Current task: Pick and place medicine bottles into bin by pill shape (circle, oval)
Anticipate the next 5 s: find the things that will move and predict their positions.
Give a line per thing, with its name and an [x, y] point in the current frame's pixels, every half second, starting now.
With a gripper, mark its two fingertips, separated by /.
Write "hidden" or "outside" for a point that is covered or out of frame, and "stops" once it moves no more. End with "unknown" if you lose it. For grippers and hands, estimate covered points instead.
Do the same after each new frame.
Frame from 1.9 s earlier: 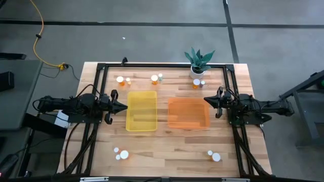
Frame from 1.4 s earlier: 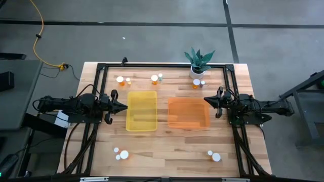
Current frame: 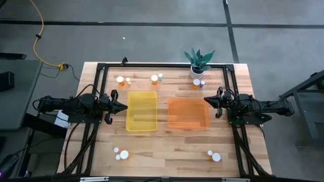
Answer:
robot's left gripper: [128, 107]/[127, 108] [128, 107]/[127, 108] [128, 107]/[127, 108] [128, 107]/[127, 108] [128, 107]/[127, 107] [126, 96]/[126, 97] [118, 72]/[124, 77] [117, 73]/[124, 78] [117, 78]/[124, 82] stops

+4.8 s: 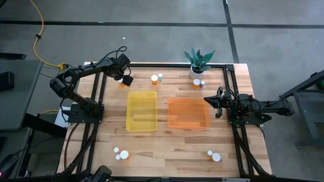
large orange pill bottle: [120, 81] hidden hidden hidden hidden [132, 99] hidden hidden [133, 99] stops
robot's left gripper: [118, 78]/[125, 81] [117, 79]/[124, 82] [118, 79]/[123, 82] [115, 73]/[120, 76] [124, 82]/[128, 87] [130, 98]/[132, 104] [133, 99]/[134, 105] [134, 96]/[135, 102] stops

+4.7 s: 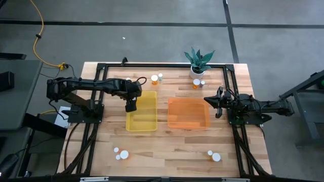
robot's left gripper: [133, 95]/[134, 102] [134, 94]/[135, 101] [140, 83]/[142, 92] [136, 91]/[137, 99] stops
robot's right gripper: [204, 98]/[204, 98] [204, 98]/[204, 98] [204, 98]/[204, 98] [204, 98]/[204, 98] [204, 98]/[204, 98] [204, 98]/[204, 98] [209, 107]/[209, 107] [202, 113]/[202, 113] [183, 119]/[183, 119] [201, 133]/[204, 127] [206, 151]/[211, 146]

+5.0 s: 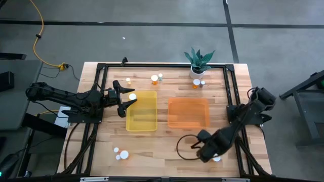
robot's right gripper: [206, 151]/[211, 146] [207, 155]/[212, 150] [209, 156]/[214, 150] [210, 154]/[213, 151] [201, 152]/[202, 148] [199, 123]/[199, 119] [201, 111]/[201, 108] [200, 107]/[201, 104] [197, 107]/[199, 103] [199, 107]/[201, 101] [188, 110]/[190, 104]

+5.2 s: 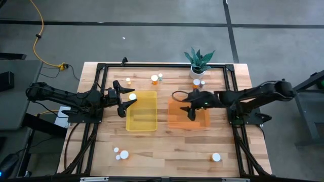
small white-capped vial: [129, 81] [129, 81] [129, 81] [129, 81] [129, 81] [129, 81] hidden hidden hidden [135, 79] [142, 88]
robot's left gripper: [135, 90]/[137, 99] [135, 90]/[137, 99] [134, 87]/[137, 95] [121, 77]/[128, 79] [123, 78]/[130, 80] [124, 77]/[131, 79] [125, 78]/[132, 79] [127, 78]/[132, 79] [129, 77]/[131, 78] [135, 76]/[137, 77] [145, 83]/[146, 85]
robot's right gripper: [179, 107]/[181, 101] [175, 103]/[176, 96] stops

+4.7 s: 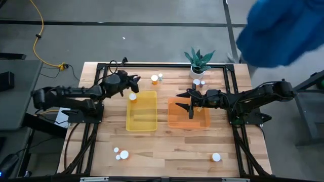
small white-capped vial: [135, 79] [147, 94] [171, 107] [175, 111] [175, 110] [176, 108] stops
robot's left gripper: [138, 76]/[140, 77] [152, 90]/[154, 93] [175, 104]/[176, 107] [178, 108]/[179, 111] [177, 108]/[178, 112] [168, 96]/[170, 104] [141, 90]/[142, 99] [137, 90]/[137, 99] [137, 88]/[137, 97] stops
robot's right gripper: [175, 103]/[176, 96] [175, 100]/[176, 93] [176, 101]/[176, 94] [176, 102]/[176, 94] [176, 102]/[176, 94] [176, 102]/[176, 95] [176, 103]/[176, 95] [176, 103]/[176, 95] [175, 99]/[176, 92] [191, 88]/[197, 85] [202, 84]/[208, 83]

